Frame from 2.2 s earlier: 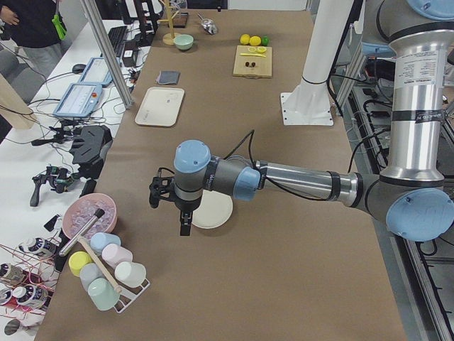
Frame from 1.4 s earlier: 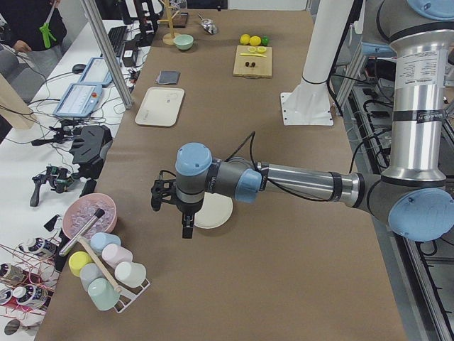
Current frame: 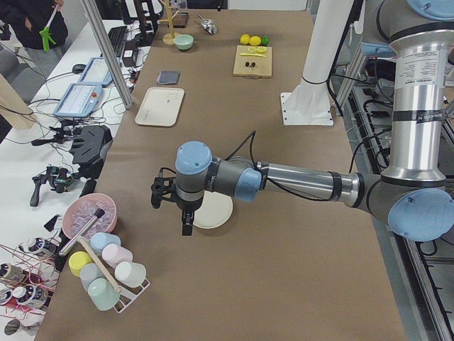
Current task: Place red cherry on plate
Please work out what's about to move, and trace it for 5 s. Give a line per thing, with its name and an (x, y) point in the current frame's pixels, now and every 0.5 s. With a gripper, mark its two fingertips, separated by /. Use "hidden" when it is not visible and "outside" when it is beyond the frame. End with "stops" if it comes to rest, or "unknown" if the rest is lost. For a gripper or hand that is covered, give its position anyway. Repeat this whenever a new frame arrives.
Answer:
round cream plate: (209, 208) (209, 208) (209, 208) (209, 208) (209, 208) (209, 207) (210, 204) (210, 202) (203, 176) (193, 144) (197, 122)
robot's left gripper: (186, 232)/(188, 207) (184, 230)/(187, 205) (176, 220)/(183, 197) (187, 215)/(193, 194) (191, 227)/(197, 207) (198, 233)/(203, 213) (201, 232)/(205, 216) (203, 224)/(203, 223) (190, 207)/(190, 206) (182, 161)/(182, 160) (202, 129)/(202, 128)

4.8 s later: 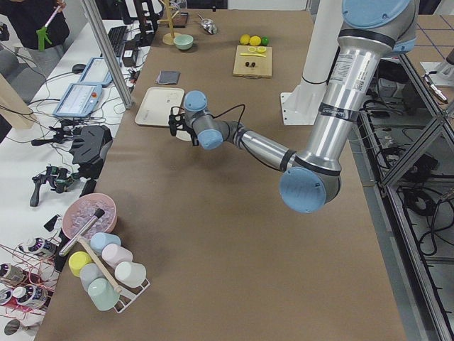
round cream plate: (189, 128) (205, 115) (217, 106) (221, 107) stops
dark red cherry: (247, 64) (247, 64) (247, 64) (247, 64) (247, 64) (247, 64) (247, 64) (245, 64) (239, 66) (230, 76) (221, 90)
dark red cherry: (253, 65) (253, 65) (253, 65) (253, 65) (253, 65) (253, 65) (253, 65) (251, 65) (245, 68) (236, 78) (227, 92)
robot's left gripper: (193, 142)/(193, 141) (210, 122)/(210, 121) (225, 118)/(224, 117) (219, 121)/(218, 113) (200, 124)/(198, 110) (192, 129)/(192, 115) (191, 131)/(191, 117) (191, 132)/(191, 118) (183, 140)/(184, 127) (171, 167)/(171, 152) (157, 193)/(159, 176)
robot's right gripper: (214, 12)/(215, 6) (212, 16)/(212, 10) (209, 30)/(210, 23) (221, 44)/(221, 38) (236, 54)/(236, 48) (245, 63)/(245, 56) (247, 66)/(247, 59) (246, 65)/(246, 64) (239, 66)/(239, 65) (231, 76)/(231, 74) (218, 92)/(218, 91)

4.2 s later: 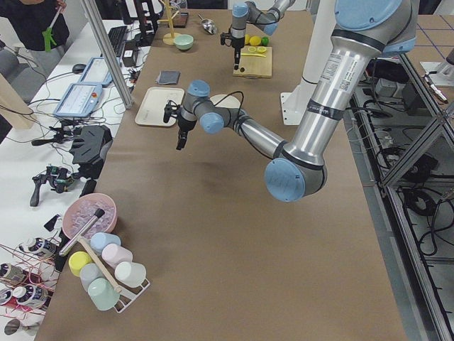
dark red cherry: (236, 67) (227, 81) (218, 95) (221, 99) (224, 103) (226, 107) stops
dark red cherry: (242, 70) (233, 83) (224, 97) (227, 101) (231, 104) (233, 107) stops
robot's left gripper: (178, 149)/(180, 135) (166, 176)/(166, 161) (154, 199)/(156, 181) (155, 203)/(157, 185) (156, 206)/(158, 188) (154, 210)/(155, 189) (153, 220)/(155, 196) (175, 230)/(177, 204) (187, 246)/(187, 219) (187, 259)/(188, 232) (185, 258)/(187, 231)
robot's right gripper: (236, 69)/(236, 67) (226, 82)/(226, 80) (217, 97)/(217, 95) (224, 104)/(224, 102) (220, 102)/(221, 96) (210, 74)/(210, 66) (208, 39)/(207, 33) (218, 15)/(217, 9) (224, 10)/(224, 4) (225, 10)/(225, 5) (223, 6)/(223, 1)

